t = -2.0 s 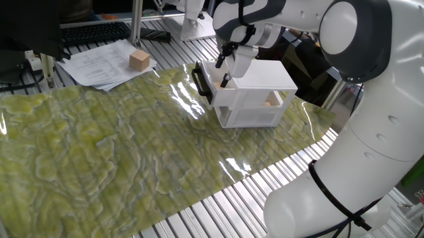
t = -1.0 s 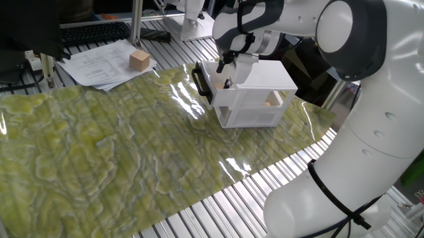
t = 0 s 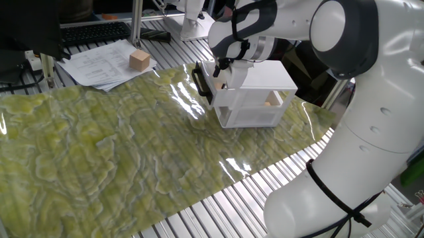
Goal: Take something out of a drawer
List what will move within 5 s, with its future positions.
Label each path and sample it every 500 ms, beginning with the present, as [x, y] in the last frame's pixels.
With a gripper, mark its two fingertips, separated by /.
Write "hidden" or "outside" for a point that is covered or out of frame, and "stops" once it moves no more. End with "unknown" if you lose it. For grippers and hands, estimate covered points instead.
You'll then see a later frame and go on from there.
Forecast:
wooden cube: [221, 89] [221, 89] [221, 89] [222, 89] [222, 87] [222, 87] [223, 84] [224, 82] [223, 81] [221, 80] [219, 78]
gripper: [221, 94]/[215, 77] [221, 94]/[214, 77] [221, 94]/[214, 78] [222, 94]/[215, 79] [222, 94]/[215, 79] [222, 94]/[215, 79] [225, 90]/[220, 82] [233, 82]/[227, 74] [233, 81]/[227, 73] [227, 82]/[222, 73] [225, 81]/[220, 72]

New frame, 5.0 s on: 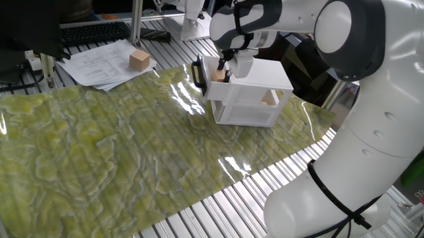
wooden cube: [219, 78] [218, 78] [217, 76] [218, 72] [218, 71] [216, 71] [210, 77] [204, 86] [199, 95] [197, 101] [197, 101]
gripper: [225, 81]/[220, 72] [222, 81]/[218, 72] [219, 78]/[216, 69] [222, 74]/[218, 65] [224, 71]/[218, 63] [223, 71]/[215, 63] [221, 74]/[211, 66] [211, 84]/[200, 77] [208, 91]/[196, 84] [205, 99]/[192, 93] [205, 99]/[192, 94]

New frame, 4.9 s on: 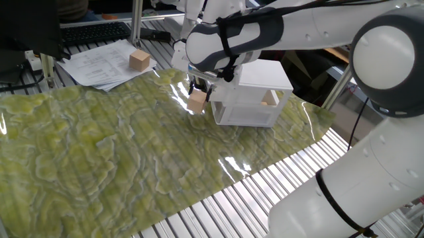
wooden cube: [197, 101] [197, 101] [191, 106] [180, 114] [173, 123] [171, 129] stops
gripper: [205, 99]/[192, 94] [205, 99]/[191, 95] [195, 104]/[182, 103] [184, 113]/[171, 111] [179, 119]/[165, 117] [177, 125]/[164, 123] [176, 128]/[163, 126] [176, 128]/[163, 127] [176, 128]/[163, 127] [182, 128]/[158, 125] [186, 125]/[161, 123]

